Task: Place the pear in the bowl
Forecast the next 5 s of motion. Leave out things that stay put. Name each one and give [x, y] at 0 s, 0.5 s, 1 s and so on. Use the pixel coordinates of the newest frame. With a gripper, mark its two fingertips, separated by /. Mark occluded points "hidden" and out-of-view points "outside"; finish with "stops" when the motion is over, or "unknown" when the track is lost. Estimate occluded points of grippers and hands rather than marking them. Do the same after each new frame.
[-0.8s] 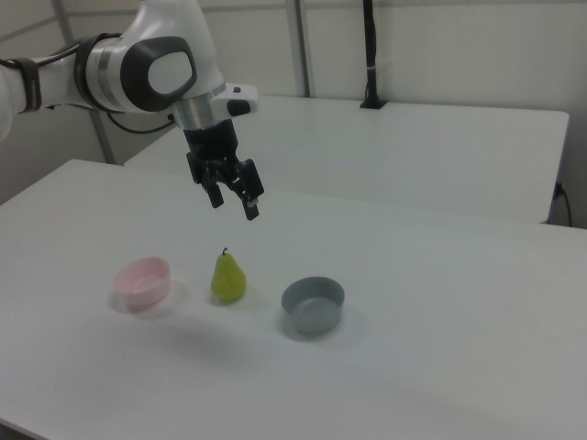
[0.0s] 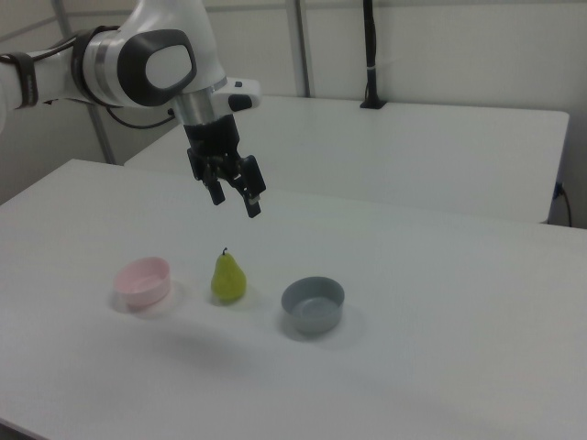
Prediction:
green pear: [228, 279] [228, 279] [228, 279] [228, 279] [228, 279] [228, 279] [231, 254] [233, 216] [185, 207] [138, 198] [138, 230]
gripper: [255, 215]/[222, 204] [258, 211]/[224, 201] [239, 218]/[205, 209] [233, 253]/[199, 251] [239, 273]/[203, 274] [243, 282]/[210, 284] [246, 280]/[218, 282] [250, 222]/[220, 222] [217, 204]/[187, 205] [152, 205]/[123, 207] [142, 238]/[112, 240]

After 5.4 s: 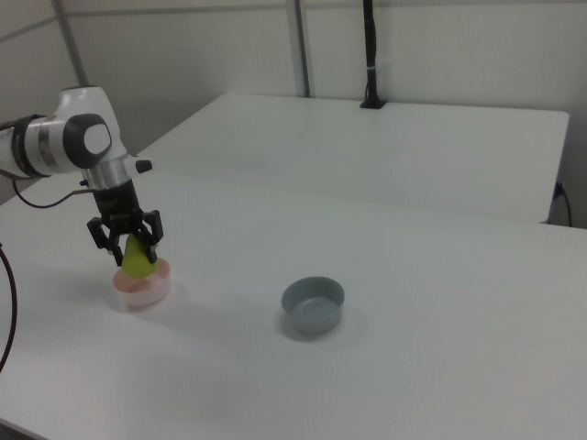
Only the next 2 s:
green pear: [138, 256] [142, 265] [145, 274] stops
gripper: [153, 261]/[124, 264] [157, 269]/[127, 272] [160, 264]/[122, 269] [170, 225]/[131, 227] [200, 193]/[160, 190]

